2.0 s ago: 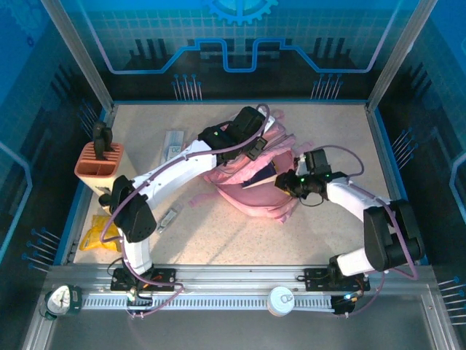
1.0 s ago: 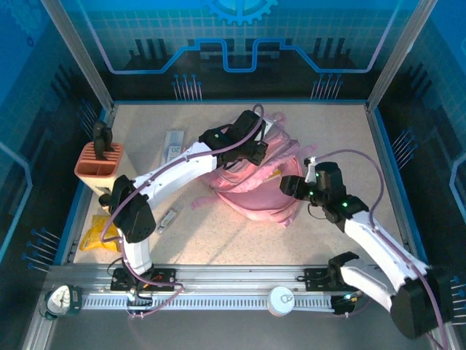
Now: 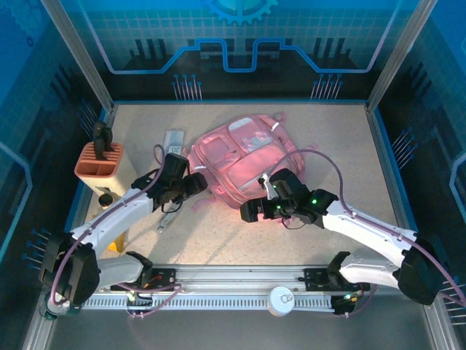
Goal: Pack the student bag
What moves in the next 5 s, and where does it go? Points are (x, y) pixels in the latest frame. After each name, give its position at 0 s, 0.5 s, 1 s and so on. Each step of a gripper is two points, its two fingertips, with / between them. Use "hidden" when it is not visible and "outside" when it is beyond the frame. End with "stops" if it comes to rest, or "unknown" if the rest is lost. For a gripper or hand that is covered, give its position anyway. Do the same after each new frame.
pink backpack: (249, 163) (258, 162) (267, 161) (274, 160) (278, 159) (281, 158) (282, 157) (282, 157) (275, 160) stops
robot's left gripper: (188, 192)/(203, 184) (198, 188)/(208, 181) (217, 182)/(218, 182) (245, 189)/(246, 189) (254, 191)/(254, 191) (257, 192)/(258, 191) (259, 191)/(259, 191) (259, 191)/(259, 190) (246, 187)/(247, 187) stops
robot's right gripper: (243, 212)/(264, 208) (245, 210)/(267, 209) (268, 188)/(290, 193) (292, 169)/(316, 177) (269, 215)/(290, 214) (263, 205)/(274, 204) (264, 203)/(272, 202) (272, 201)/(272, 201) (289, 208)/(289, 208) stops

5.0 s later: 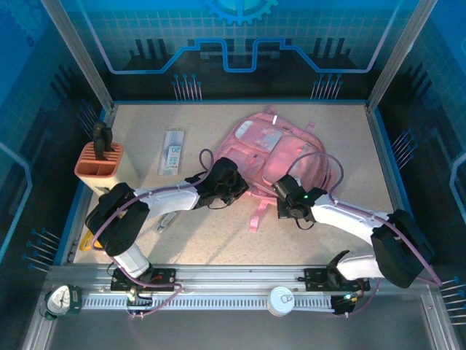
pink backpack: (275, 160) (274, 153) (277, 159) (277, 159) (273, 158) (267, 157) (263, 156) stops
robot's left gripper: (246, 187)/(246, 187) (237, 165)/(237, 165) (229, 179)/(238, 172) (256, 197)/(262, 190) (254, 189)/(254, 189) (224, 176)/(225, 175) (212, 166)/(219, 161) (230, 195)/(241, 185) (243, 202)/(251, 192) (245, 199)/(246, 198) (245, 198)/(245, 197)
robot's right gripper: (289, 206)/(289, 206) (293, 205)/(294, 205) (271, 209)/(271, 209) (271, 209)/(271, 209) (276, 207)/(276, 207) (283, 205)/(284, 205) (264, 204)/(264, 204) (264, 205)/(264, 205) (264, 206)/(264, 206) (263, 206)/(264, 206) (257, 204)/(261, 203)

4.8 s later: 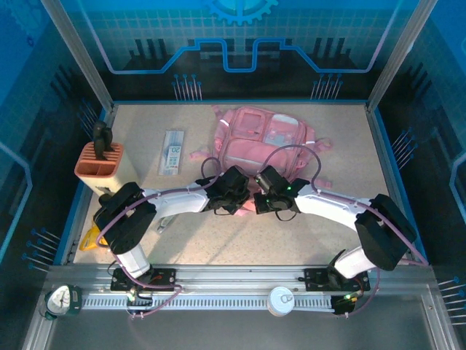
pink backpack: (263, 155) (263, 155) (260, 156) (257, 157) (253, 158) stops
robot's left gripper: (245, 198)/(245, 198) (244, 197)/(244, 197) (221, 183)/(221, 183) (208, 183)/(215, 176) (234, 205)/(243, 194) (241, 200)/(241, 200) (231, 198)/(233, 196) (219, 192)/(233, 185) (211, 184)/(235, 179) (209, 185)/(235, 182) (230, 193)/(251, 188)
robot's right gripper: (260, 204)/(261, 203) (260, 203)/(260, 203) (275, 201)/(276, 201) (266, 206)/(266, 206) (266, 206)/(266, 206) (271, 202)/(272, 202) (280, 194)/(282, 194) (275, 181)/(290, 184) (272, 175)/(286, 182) (276, 174)/(285, 180) (280, 170)/(281, 171)

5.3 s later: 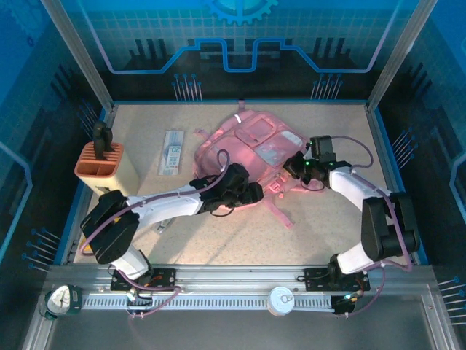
pink backpack: (251, 159) (255, 161) (259, 162) (262, 163) (262, 163) (262, 163) (262, 163) (262, 163) (262, 163) (262, 163) (259, 165)
robot's left gripper: (244, 198)/(259, 194) (239, 190)/(254, 187) (237, 178)/(254, 175) (269, 191)/(284, 191) (263, 189)/(277, 190) (260, 187)/(269, 188) (265, 188)/(276, 191) (262, 182)/(272, 184) (266, 182)/(269, 183) (261, 183)/(261, 183) (239, 189)/(239, 189)
robot's right gripper: (284, 167)/(284, 168) (291, 178)/(291, 178) (285, 176)/(285, 177) (285, 177)/(285, 177) (285, 177)/(285, 177) (284, 176)/(285, 177) (284, 176)/(284, 177) (283, 175)/(283, 176) (283, 175)/(283, 176) (286, 174)/(286, 175) (297, 152)/(297, 153)

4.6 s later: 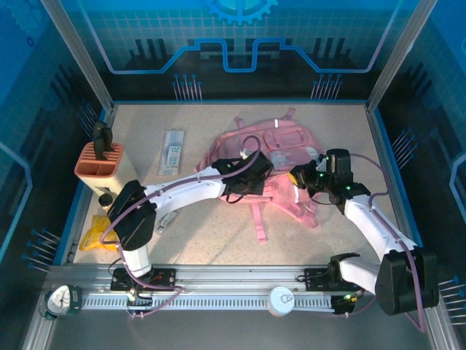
robot's left gripper: (253, 184)/(253, 184) (240, 188)/(240, 188) (242, 186)/(242, 186) (242, 186)/(242, 186) (232, 185)/(232, 185) (263, 190)/(263, 190) (263, 190)/(263, 190) (261, 191)/(261, 191) (236, 185)/(236, 185) (261, 187)/(261, 187) (262, 187)/(262, 187)
robot's right gripper: (289, 172)/(289, 173) (295, 152)/(295, 152) (270, 180)/(277, 192) (276, 181)/(277, 182) (300, 166)/(300, 167) (302, 143)/(309, 153) (275, 180)/(281, 188) (273, 182)/(273, 182) (292, 172)/(292, 172) (295, 158)/(301, 167) (272, 172)/(277, 180)

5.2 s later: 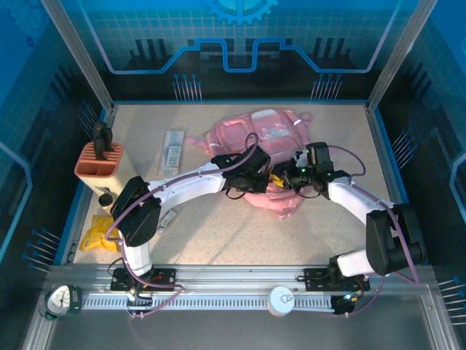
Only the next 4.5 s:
flat clear stationery pack: (172, 152) (172, 152) (172, 152) (172, 152) (172, 152) (172, 152) hidden (189, 174) (200, 183) (210, 192)
robot's left gripper: (262, 187)/(262, 187) (242, 181)/(243, 181) (228, 158)/(228, 158) (216, 161)/(225, 161) (188, 181)/(203, 178) (174, 168)/(188, 162) (179, 173)/(193, 166) (214, 195)/(227, 186) (193, 181)/(205, 173) (212, 192)/(225, 185)
robot's right gripper: (270, 173)/(272, 177) (280, 173)/(280, 174) (283, 176)/(283, 177) (275, 173)/(281, 179) (249, 194)/(263, 196) (238, 196)/(254, 197) (242, 190)/(259, 192) (250, 187)/(267, 190) (252, 190)/(269, 193) (250, 195)/(268, 198)

